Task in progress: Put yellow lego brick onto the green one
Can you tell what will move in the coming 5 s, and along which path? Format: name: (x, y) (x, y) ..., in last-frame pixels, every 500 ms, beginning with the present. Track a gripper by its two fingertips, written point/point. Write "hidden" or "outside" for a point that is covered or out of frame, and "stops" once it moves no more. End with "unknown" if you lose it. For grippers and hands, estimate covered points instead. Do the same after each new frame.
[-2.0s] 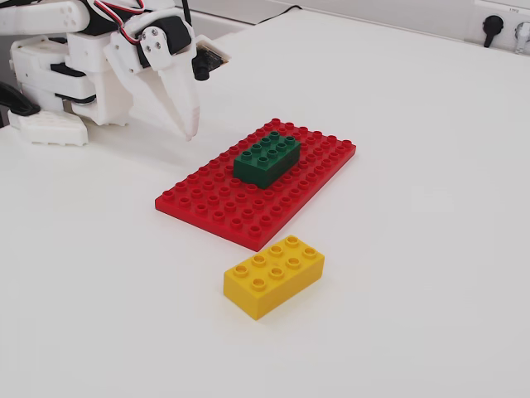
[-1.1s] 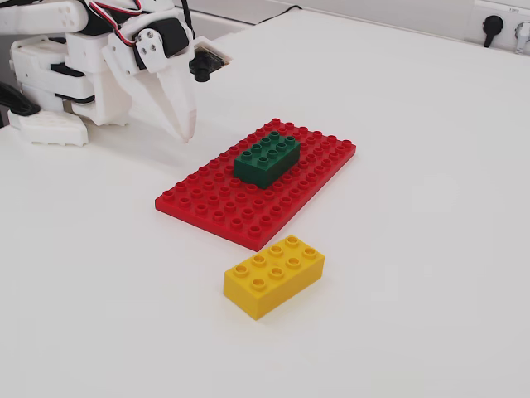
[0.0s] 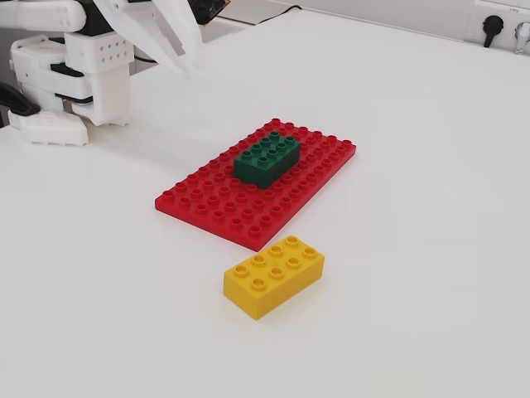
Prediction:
yellow lego brick: (274, 277) (274, 277) (274, 277) (274, 277) (274, 277) (274, 277) (274, 277) (273, 276) (269, 269) (277, 242) (292, 181)
white robot gripper: (189, 76)/(200, 70) outside outside (218, 192)/(236, 200) (274, 201)/(296, 209) (264, 227)/(295, 242) (243, 253)/(297, 282) (232, 266)/(281, 298) (227, 269)/(270, 303) (235, 243)/(280, 276) (250, 182)/(299, 210)

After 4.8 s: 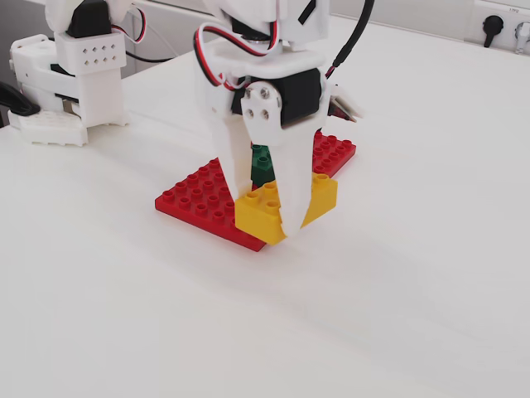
yellow lego brick: (286, 204) (302, 145) (296, 99) (282, 89) (266, 107) (259, 120) (264, 123) (264, 127) (265, 134) (267, 137) (268, 138)
white robot gripper: (243, 206)/(291, 236) (260, 148)/(311, 171) (255, 105)/(308, 118) (249, 100)/(296, 104) (235, 118)/(277, 124) (227, 128)/(267, 138) (233, 133)/(274, 141) (233, 137)/(274, 144) (234, 142)/(275, 151) (236, 145)/(277, 155) (234, 144)/(289, 151)

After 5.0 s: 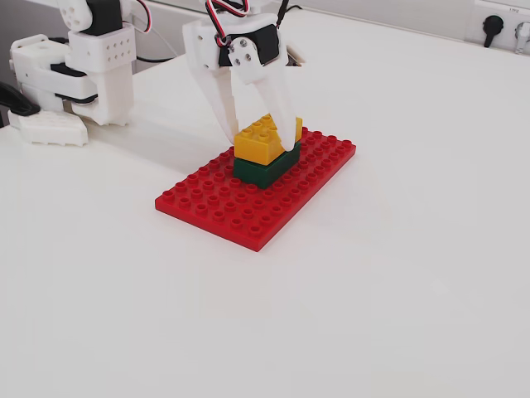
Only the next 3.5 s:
white robot gripper: (234, 144)/(289, 151) (216, 113)/(246, 114) (197, 82)/(204, 77) (193, 104)/(199, 100) (189, 127)/(194, 124) (186, 141)/(190, 138) stops

